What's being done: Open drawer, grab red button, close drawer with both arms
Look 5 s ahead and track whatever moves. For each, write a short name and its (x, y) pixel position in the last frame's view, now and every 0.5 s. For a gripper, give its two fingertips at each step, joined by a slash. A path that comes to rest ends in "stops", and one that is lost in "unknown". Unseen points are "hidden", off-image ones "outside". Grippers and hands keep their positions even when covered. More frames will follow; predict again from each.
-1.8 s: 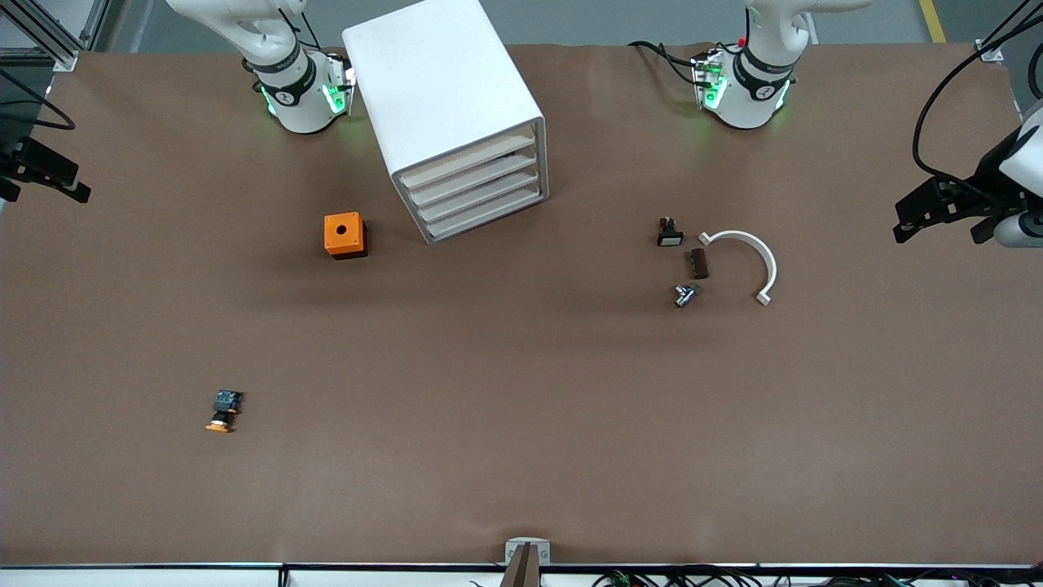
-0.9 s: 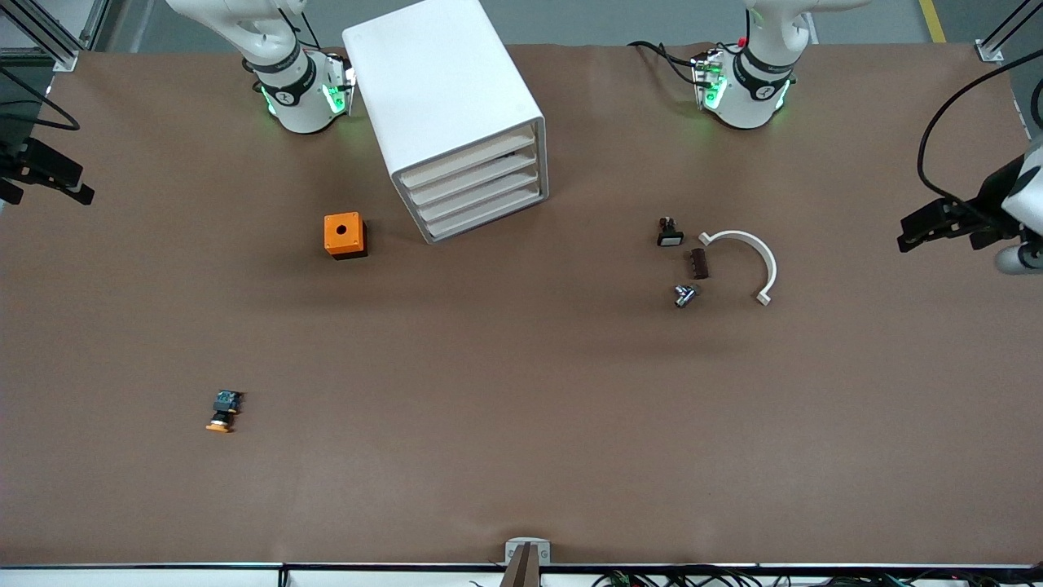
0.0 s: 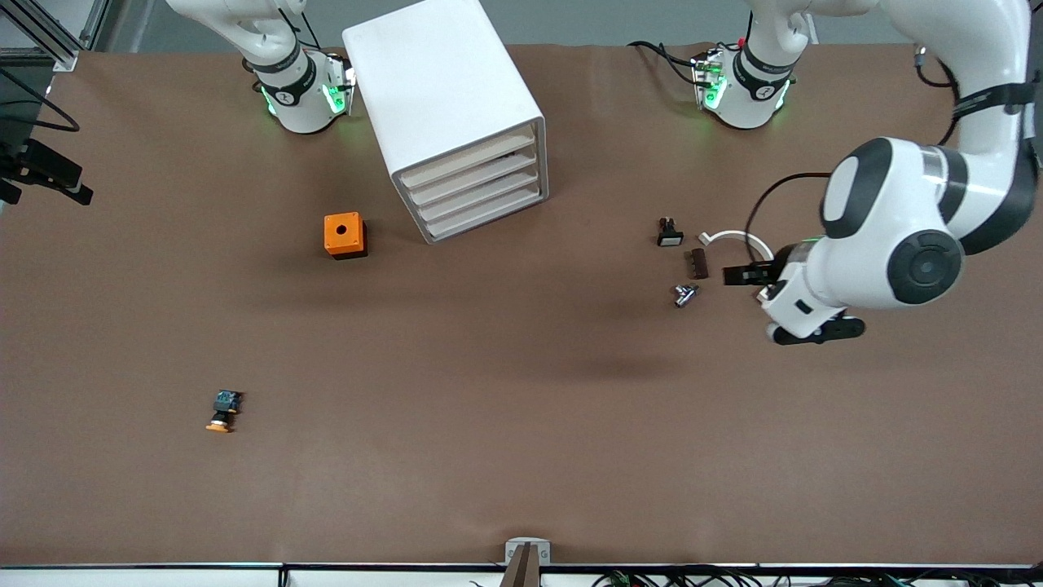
white drawer: (443, 98) (443, 98) (443, 98) (443, 98) (443, 98) (443, 98) (443, 98) (443, 98) (443, 98) (449, 113) (460, 142)
robot's left gripper: (734, 274)/(786, 269) (609, 266)/(644, 230) (548, 240)/(561, 196) (533, 216)/(531, 183) (517, 184)/(515, 165) (523, 168)/(521, 152) (521, 161)/(519, 145) (520, 154)/(518, 146) (519, 149)/(519, 146) (518, 151)/(517, 149) (530, 186)/(530, 183)
robot's right gripper: (21, 198)/(88, 199) (21, 198)/(88, 199) (19, 199)/(86, 200) (17, 199)/(84, 200) (16, 199)/(84, 201) (21, 205)/(88, 206) (40, 238)/(104, 240) (59, 261)/(120, 265) (143, 251)/(196, 271) (259, 240)/(303, 271) (363, 234)/(397, 272)

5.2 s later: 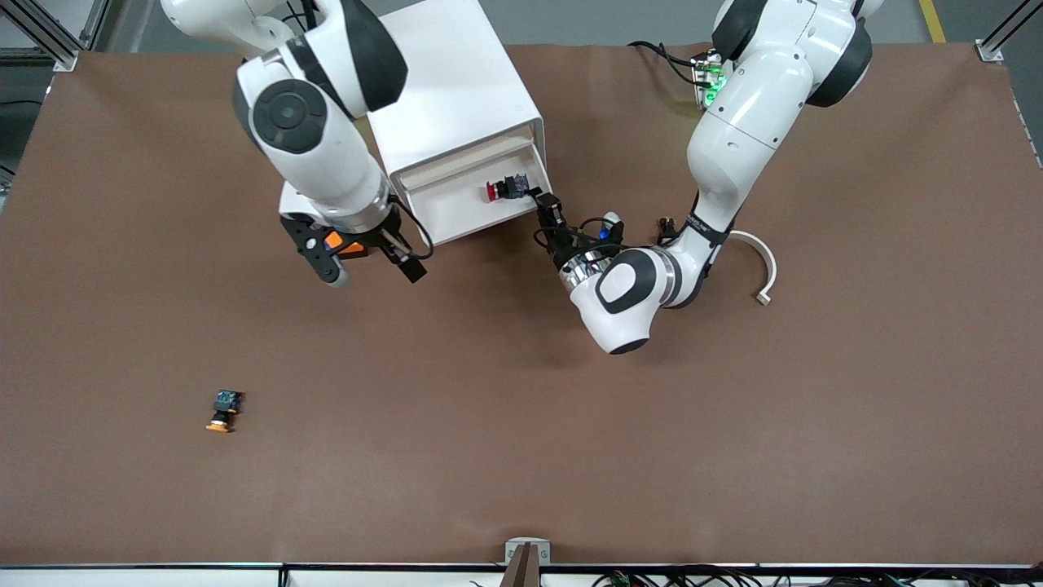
white drawer: (464, 153) (478, 186) (484, 203) stops
red push button: (507, 187) (519, 218) (527, 231) (531, 237) (531, 238) (531, 238) (527, 240) (448, 269) (359, 342) (288, 400) (268, 417)
robot's left gripper: (532, 191)/(532, 188) (542, 221)/(541, 218) (554, 241)/(554, 237) (556, 258)/(559, 235) (564, 282)/(580, 245) (580, 307)/(604, 269) (597, 346)/(627, 311) (598, 356)/(638, 329) (561, 351)/(602, 328) (522, 319)/(564, 299) (509, 292)/(551, 276)
robot's right gripper: (385, 233)/(417, 272) (458, 219)/(482, 259) (487, 215)/(508, 255) (506, 217)/(525, 256) (520, 216)/(536, 255) (532, 223)/(544, 250) (531, 227)/(539, 244) (447, 257)/(463, 272) (329, 334)/(351, 341) (283, 385)/(304, 386) (265, 404)/(284, 405)

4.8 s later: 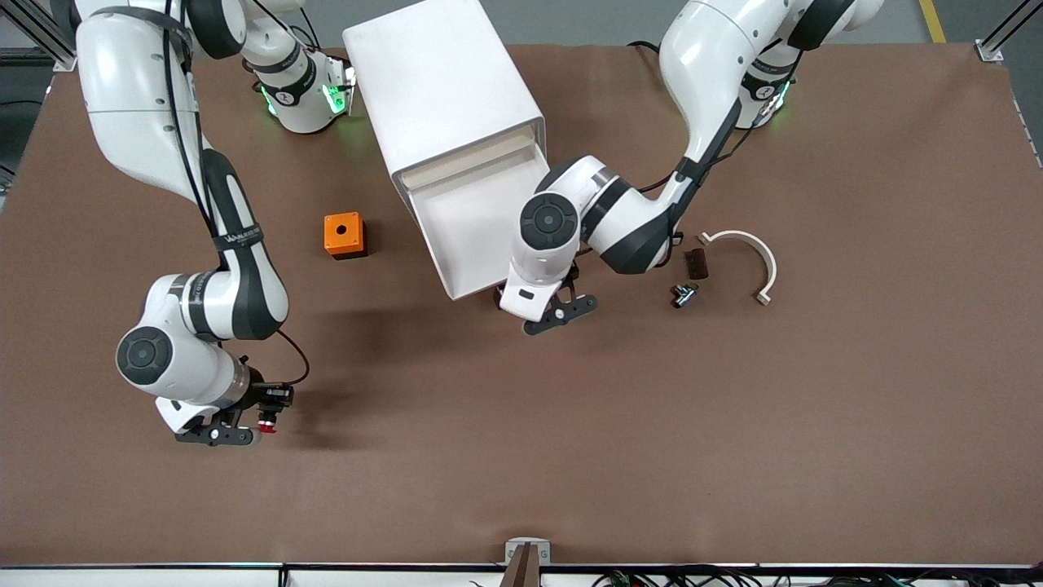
white drawer: (487, 210) (482, 196) (470, 167) (458, 137) (449, 114) (445, 103) stops
robot's left gripper: (511, 303)/(554, 285) (498, 277)/(540, 261) (475, 247)/(515, 229) (461, 228)/(500, 208) (453, 213)/(489, 190) (449, 209)/(484, 184) (448, 210)/(484, 185) (476, 258)/(513, 231) (568, 274)/(617, 250) (710, 260)/(766, 244) (784, 262)/(843, 253)
robot's right gripper: (264, 400)/(284, 401) (268, 403)/(287, 405) (274, 398)/(292, 400) (261, 401)/(299, 402) (220, 384)/(268, 385) (129, 346)/(183, 347) (76, 305)/(139, 306) (53, 292)/(116, 294) (44, 288)/(107, 290) (39, 268)/(103, 271) (16, 242)/(83, 244)

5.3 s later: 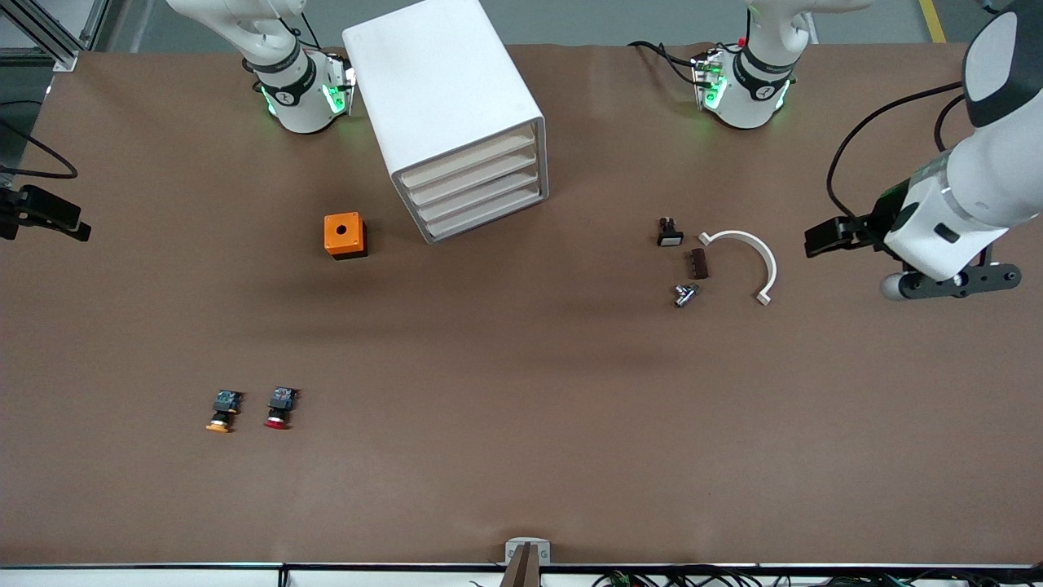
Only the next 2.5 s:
robot's left gripper: (808, 252)/(869, 246) (856, 223)/(919, 221) (875, 221)/(938, 218) (889, 237)/(954, 234) stops
robot's right gripper: (18, 233)/(85, 235) (25, 225)/(92, 227) (28, 209)/(95, 210) stops

